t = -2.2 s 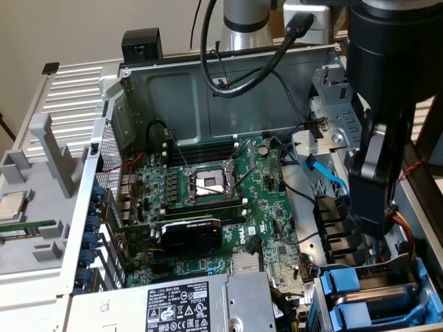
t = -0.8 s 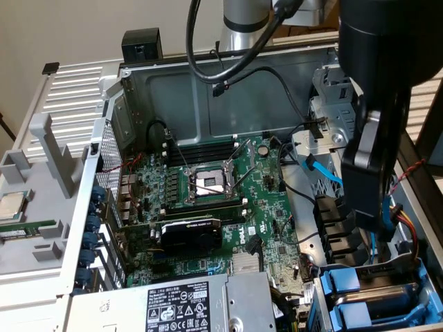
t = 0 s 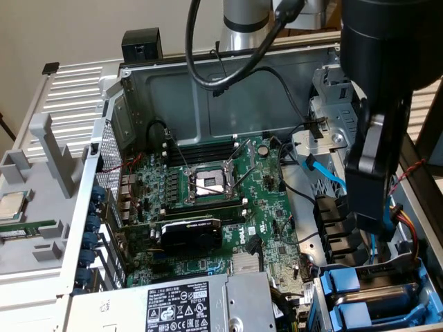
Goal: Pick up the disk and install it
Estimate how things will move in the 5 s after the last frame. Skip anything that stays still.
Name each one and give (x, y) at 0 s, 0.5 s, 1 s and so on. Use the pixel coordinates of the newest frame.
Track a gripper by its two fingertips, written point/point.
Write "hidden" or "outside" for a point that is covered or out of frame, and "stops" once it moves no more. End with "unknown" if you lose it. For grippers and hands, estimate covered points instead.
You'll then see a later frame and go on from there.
black robot gripper: (363, 210)/(370, 232) (366, 199)/(375, 227) (369, 188)/(379, 221) (377, 191)/(387, 227) (384, 194)/(394, 233) (392, 197)/(401, 239) (396, 205)/(405, 250) (399, 207)/(408, 254) (400, 209)/(408, 257) (399, 211)/(407, 260) (398, 211)/(405, 261)

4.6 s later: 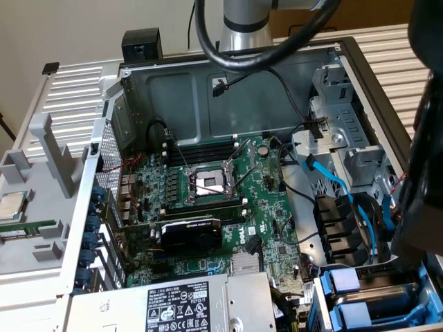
black robot gripper: (399, 211)/(406, 261) (398, 211)/(405, 261) (397, 214)/(403, 264) (397, 219)/(401, 269) (399, 222)/(403, 275) (400, 226)/(405, 281) (401, 231)/(406, 287) (400, 234)/(406, 290) (398, 236)/(405, 292) stops

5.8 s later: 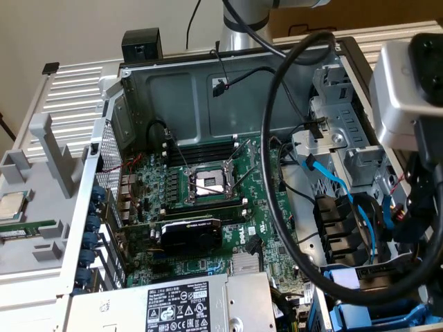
black robot gripper: (395, 237)/(400, 292) (388, 236)/(397, 289) (385, 234)/(396, 287) (385, 232)/(397, 286) (384, 233)/(396, 286) (384, 234)/(396, 287) (382, 234)/(395, 287) (381, 233)/(394, 286) (380, 231)/(394, 285) (380, 228)/(392, 283) (379, 225)/(391, 280)

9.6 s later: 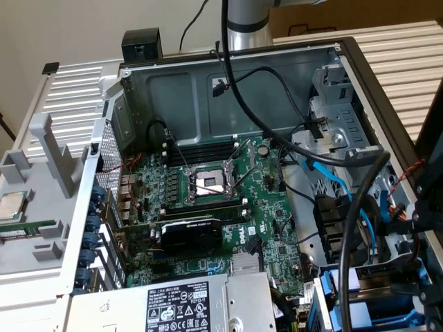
black robot gripper: (383, 229)/(391, 288) (387, 232)/(394, 292) (390, 234)/(396, 294) (390, 234)/(396, 294) (388, 234)/(395, 295) (388, 234)/(394, 295) (388, 234)/(394, 295) (386, 230)/(393, 291) (386, 227)/(394, 287) (388, 224)/(396, 284) (386, 220)/(394, 280)

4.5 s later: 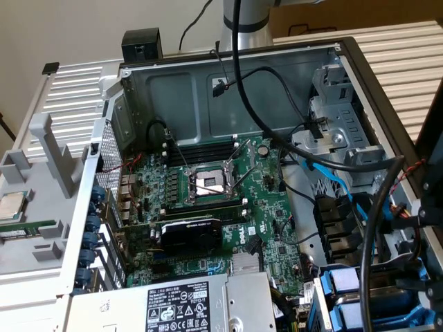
blue and multicoloured drive cables: (395, 214) (393, 212) (392, 209) (390, 206) (390, 206) (392, 207) (392, 207) (393, 207) (394, 208) (397, 212) (398, 213)
black robot gripper: (388, 224)/(396, 284) (386, 220)/(394, 280) (384, 217)/(391, 275) (382, 213)/(389, 271) (382, 211)/(389, 270) (384, 211)/(391, 270) (385, 210)/(392, 268) (386, 210)/(393, 268) (387, 210)/(395, 268) (392, 214)/(399, 272) (395, 215)/(401, 274)

